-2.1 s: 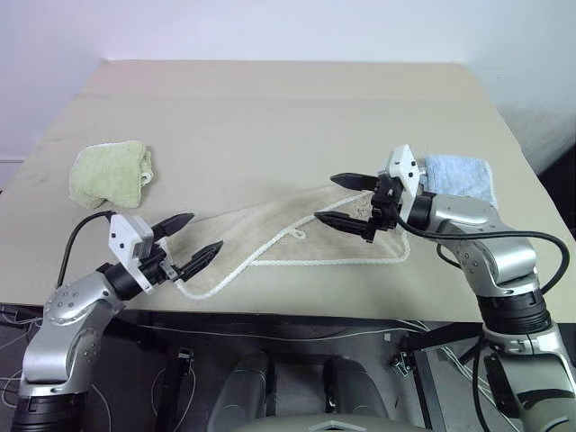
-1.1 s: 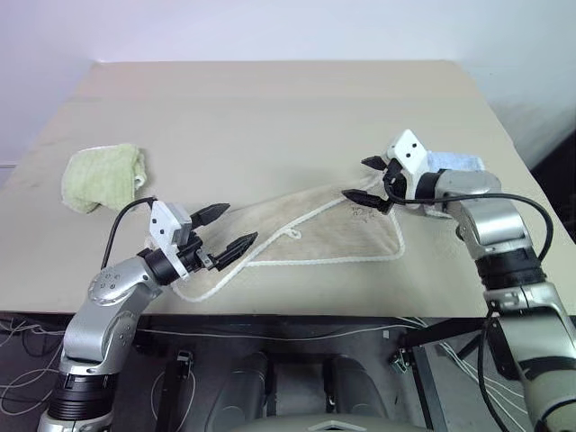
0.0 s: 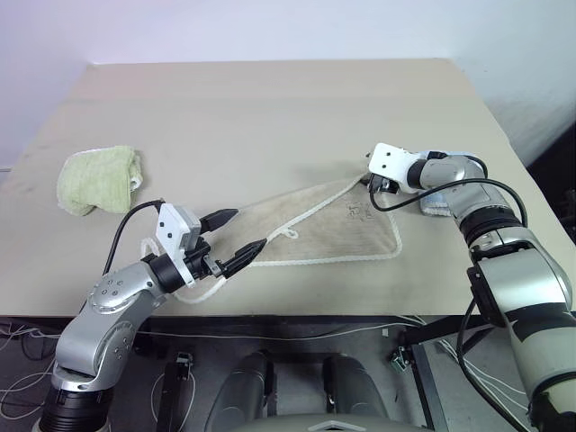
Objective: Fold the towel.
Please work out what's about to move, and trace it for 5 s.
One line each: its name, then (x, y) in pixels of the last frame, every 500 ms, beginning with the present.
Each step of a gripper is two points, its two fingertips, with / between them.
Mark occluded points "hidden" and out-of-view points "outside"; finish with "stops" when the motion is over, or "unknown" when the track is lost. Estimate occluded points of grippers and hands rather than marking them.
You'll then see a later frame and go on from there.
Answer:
beige towel with white trim: (277, 234) (278, 233) (279, 212) (274, 203) (273, 189) (276, 186) (277, 187) (269, 178) (254, 162) (245, 125) (252, 121)
left gripper: (239, 210)/(267, 239) (237, 209)/(265, 239) (229, 246)/(256, 276) (212, 254)/(239, 289) (216, 253)/(245, 286) (220, 254)/(247, 286) (225, 264)/(242, 285) (197, 232)/(206, 244) (144, 174)/(148, 181) (104, 94)/(105, 98) (103, 85)/(103, 89)
right gripper: (367, 156)/(361, 180) (368, 168)/(369, 172) (354, 102)/(355, 108) (361, 78)/(362, 85) (362, 46)/(362, 55) (363, 41)/(363, 50) (367, 46)/(366, 55) (372, 48)/(371, 57) (379, 49)/(378, 57) (389, 38)/(386, 46) (389, 78)/(387, 87)

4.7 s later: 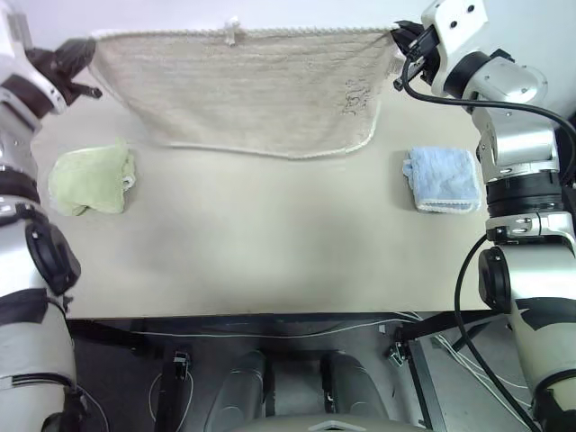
beige towel with white trim: (252, 88) (252, 142) (253, 203) (232, 239) (230, 246) (234, 245) (234, 245) (234, 245) (234, 245) (232, 246) (231, 250)
left gripper: (94, 40)/(95, 44) (109, 115)/(109, 119) (116, 218)/(116, 220) (77, 276)/(77, 278) (84, 277)/(84, 279) (103, 264)/(103, 266) (115, 262)/(115, 265) (119, 264)/(119, 267) (116, 267)/(116, 269) (109, 273)/(109, 275) (95, 284)/(95, 287)
right gripper: (394, 23)/(391, 31) (386, 115)/(384, 123) (387, 227)/(385, 233) (417, 274)/(417, 278) (384, 275)/(384, 296) (336, 265)/(336, 308) (322, 272)/(323, 309) (318, 286)/(321, 314) (319, 300)/(322, 313) (327, 303)/(328, 308) (346, 298)/(346, 305)

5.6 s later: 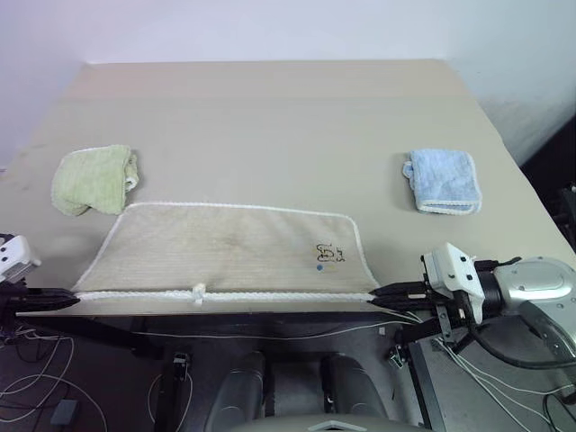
beige towel with white trim: (229, 254) (229, 248) (229, 241) (228, 238) (228, 233) (228, 232) (229, 232) (229, 232) (223, 234) (223, 235) (246, 236)
left gripper: (79, 298)/(79, 301) (92, 260)/(92, 263) (110, 223)/(110, 225) (114, 214)/(114, 217) (115, 208)/(116, 211) (110, 203)/(124, 213) (103, 182)/(132, 204) (171, 225)/(188, 252) (195, 229)/(211, 257) (199, 234)/(214, 263) (206, 234)/(221, 265)
right gripper: (369, 293)/(367, 301) (365, 263)/(363, 270) (353, 229)/(350, 236) (346, 214)/(342, 221) (343, 207)/(340, 213) (339, 203)/(335, 217) (363, 203)/(347, 226) (360, 257)/(365, 261) (342, 240)/(352, 256) (337, 243)/(344, 251) (370, 245)/(374, 249)

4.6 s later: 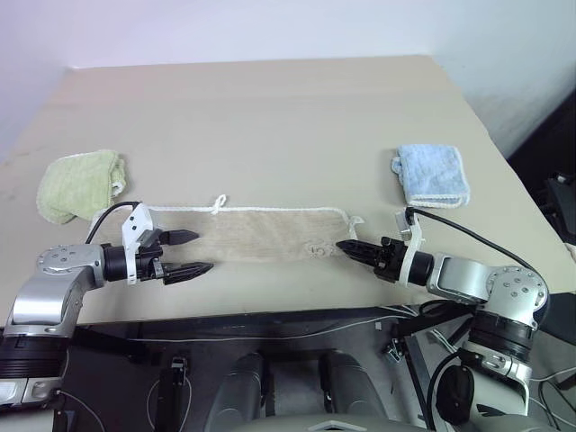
beige towel with white trim: (223, 235) (252, 236) (257, 237) (246, 236) (234, 236) (231, 237) stops
left gripper: (200, 235)/(214, 265) (208, 234)/(223, 265) (212, 231)/(226, 262) (208, 237)/(222, 268) (204, 244)/(219, 274) (203, 230)/(220, 259) (242, 223)/(247, 234) (269, 231)/(270, 234) (262, 238)/(264, 242) (228, 228)/(233, 238) (182, 243)/(183, 253)
right gripper: (336, 243)/(342, 250) (378, 246)/(382, 249) (366, 219)/(370, 222) (318, 233)/(322, 237) (271, 248)/(273, 251) (273, 238)/(262, 253) (276, 215)/(273, 222) (280, 216)/(280, 219) (278, 221)/(274, 228) (281, 216)/(265, 239) (278, 215)/(267, 246)

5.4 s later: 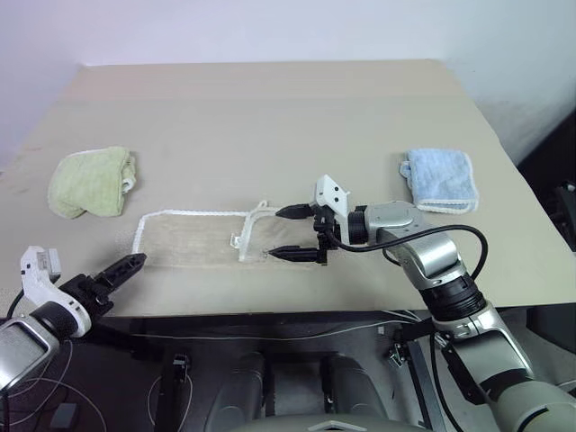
beige towel with white trim: (229, 238) (232, 238) (231, 236) (248, 232) (268, 229) (276, 233) (280, 236) stops
left gripper: (146, 255)/(142, 266) (155, 238)/(152, 246) (159, 229)/(157, 235) (205, 217)/(203, 222) (268, 220)/(267, 223) (305, 239)/(303, 242) (300, 239)/(300, 243) (262, 209)/(265, 216) (275, 234)/(276, 237) (276, 259)/(276, 262) (260, 230)/(266, 250)
right gripper: (275, 213)/(268, 252) (282, 215)/(273, 253) (287, 217)/(276, 253) (303, 204)/(290, 238) (342, 190)/(324, 219) (363, 187)/(342, 212) (352, 189)/(335, 209) (319, 193)/(315, 200) (292, 217)/(291, 220) (289, 232)/(288, 235) (295, 224)/(287, 236)

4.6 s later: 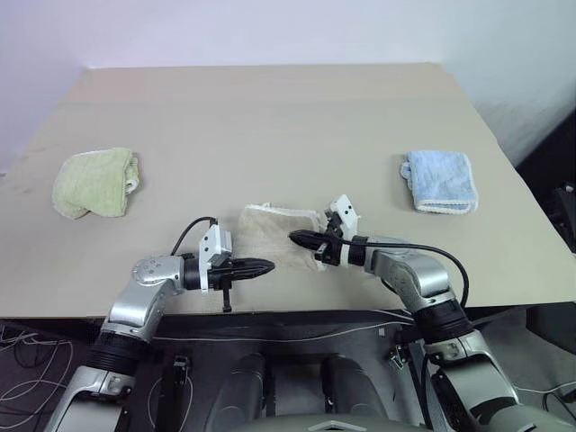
beige towel with white trim: (280, 238) (280, 237) (280, 237) (280, 237) (278, 237) (275, 238) (277, 235) (312, 196) (414, 122) (456, 135) (459, 157)
left gripper: (275, 264)/(275, 266) (256, 221)/(264, 246) (259, 234)/(260, 238) (256, 225)/(265, 252) (245, 220)/(259, 252) (237, 218)/(253, 252) (239, 223)/(256, 257) (240, 219)/(256, 252) (249, 214)/(265, 248) stops
right gripper: (289, 234)/(289, 237) (297, 221)/(287, 236) (307, 209)/(306, 212) (313, 215)/(306, 225) (307, 233)/(306, 239) (294, 248)/(298, 251) (296, 242)/(299, 245) (327, 197)/(330, 201) (418, 117)/(421, 123) (455, 125)/(456, 131) (453, 151)/(455, 158)

